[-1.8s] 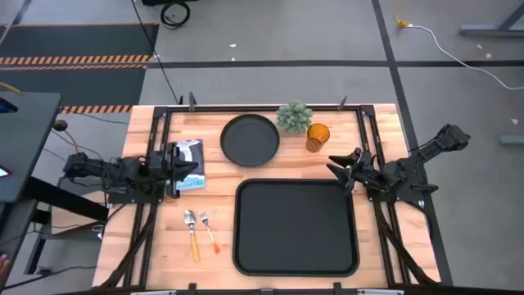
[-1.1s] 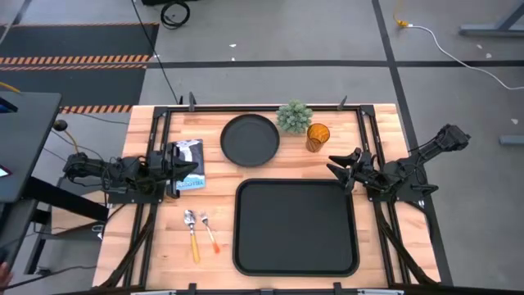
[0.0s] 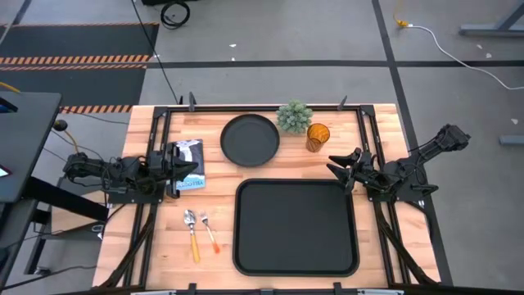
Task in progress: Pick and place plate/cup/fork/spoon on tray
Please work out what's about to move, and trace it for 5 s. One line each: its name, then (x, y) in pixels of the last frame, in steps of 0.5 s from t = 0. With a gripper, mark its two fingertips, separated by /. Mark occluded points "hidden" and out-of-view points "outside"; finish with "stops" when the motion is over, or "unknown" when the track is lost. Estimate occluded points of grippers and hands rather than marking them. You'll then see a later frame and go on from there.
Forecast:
robot's left gripper: (197, 163)/(197, 164) (195, 161)/(195, 162) (192, 160)/(192, 161) (189, 174)/(189, 175) (195, 159)/(195, 162) (197, 156)/(197, 158) (189, 165)/(190, 169) (191, 145)/(191, 147) stops
robot's right gripper: (327, 164)/(329, 157) (327, 163)/(329, 157) (329, 155)/(333, 147) (330, 146)/(334, 140) (327, 143)/(332, 137) (319, 140)/(325, 134) (318, 143)/(326, 133) (311, 147)/(316, 137) (315, 148)/(318, 140) (316, 146)/(318, 141) (317, 145)/(317, 144)

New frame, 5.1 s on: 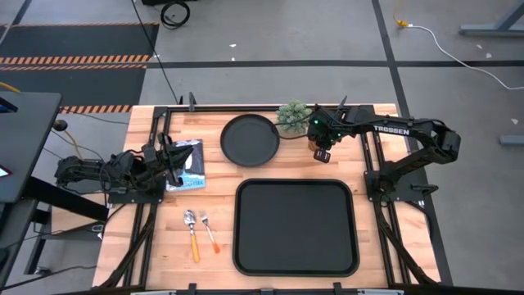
amber cup: (318, 138) (320, 139) (321, 155) (326, 177) (333, 190) (338, 193) (342, 191) stops
robot's left gripper: (192, 145)/(192, 148) (192, 145)/(192, 148) (193, 146)/(194, 149) (193, 146)/(194, 149) (193, 146)/(194, 149) (193, 146)/(194, 149) (194, 147)/(195, 149) (194, 147)/(195, 149) (199, 151)/(199, 154) (201, 152)/(202, 156) (201, 153)/(203, 157)
robot's right gripper: (317, 146)/(317, 145) (319, 147)/(319, 147) (320, 159)/(320, 159) (324, 180)/(324, 180) (334, 198)/(334, 198) (336, 202)/(336, 201) (339, 201)/(339, 201) (337, 204)/(340, 199) (330, 196)/(335, 187) (299, 171)/(302, 162) (277, 165)/(276, 156)

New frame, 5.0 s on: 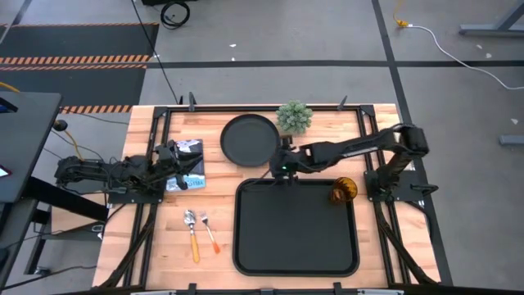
round black plate: (250, 140) (250, 140) (250, 140) (255, 137) (257, 144) (259, 161) (273, 189) (293, 223) (312, 235) (318, 237) (318, 237)
robot's left gripper: (201, 153)/(203, 157) (200, 150)/(201, 153) (200, 150)/(201, 153) (200, 150)/(201, 153) (200, 149)/(201, 153) (200, 149)/(201, 153) (200, 149)/(201, 152) (199, 149)/(201, 152) (200, 149)/(201, 152) (200, 149)/(201, 152) (204, 166)/(204, 171)
robot's right gripper: (277, 165)/(276, 156) (274, 160)/(272, 154) (271, 159)/(270, 157) (270, 161)/(270, 161) (272, 169)/(272, 169) (274, 187)/(274, 187) (290, 218)/(290, 218) (314, 252)/(314, 252) (333, 269)/(333, 269) (338, 278)/(337, 271) (306, 247)/(306, 239)

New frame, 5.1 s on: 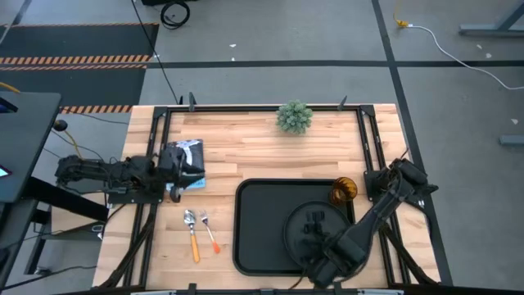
robot's left gripper: (204, 171)/(204, 177) (209, 188)/(208, 192) (215, 196)/(215, 200) (215, 205)/(217, 208) (221, 209)/(222, 210) (213, 211)/(215, 212) (210, 214)/(211, 214) (214, 219)/(215, 219) (210, 221)/(214, 220) (212, 231)/(217, 231) (208, 234)/(213, 233)
robot's right gripper: (302, 238)/(302, 231) (289, 213)/(289, 207) (282, 196)/(282, 190) (276, 192)/(276, 185) (264, 178)/(263, 171) (259, 161)/(258, 155) (267, 154)/(267, 149) (278, 155)/(278, 150) (278, 158)/(278, 154) (278, 160)/(277, 155) (279, 164)/(279, 159)

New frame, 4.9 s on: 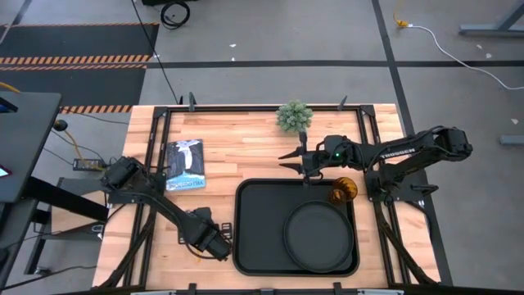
fork with orange handle: hidden hidden hidden (209, 232) hidden (259, 224) (263, 224) (269, 228) stops
robot's left gripper: (207, 235)/(213, 235) (207, 231)/(213, 230) (211, 232)/(211, 232) (209, 229)/(209, 229) (219, 223)/(220, 223) (250, 219)/(251, 219) (266, 219)/(266, 219) (272, 224)/(272, 224) (273, 228)/(274, 228) (272, 226)/(274, 226) (271, 229)/(273, 231)
robot's right gripper: (279, 164)/(279, 159) (279, 167)/(279, 162) (279, 169)/(279, 164) (279, 169)/(279, 164) (281, 164)/(281, 159) (286, 161)/(286, 156) (292, 158)/(292, 154) stops

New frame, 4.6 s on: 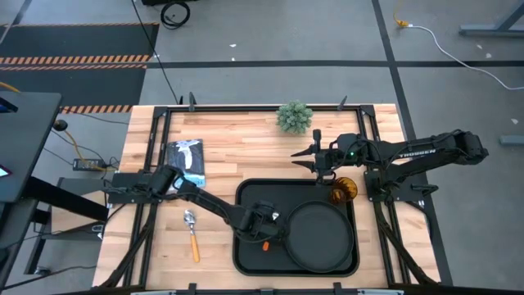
robot's left gripper: (272, 226)/(274, 227) (271, 230)/(272, 232) (271, 230)/(272, 231) (274, 226)/(274, 226) (278, 224)/(279, 224) (281, 226)/(281, 226) (283, 216)/(283, 216) (284, 211)/(284, 211) (281, 208)/(281, 208) (266, 218)/(267, 219) (228, 230)/(228, 231)

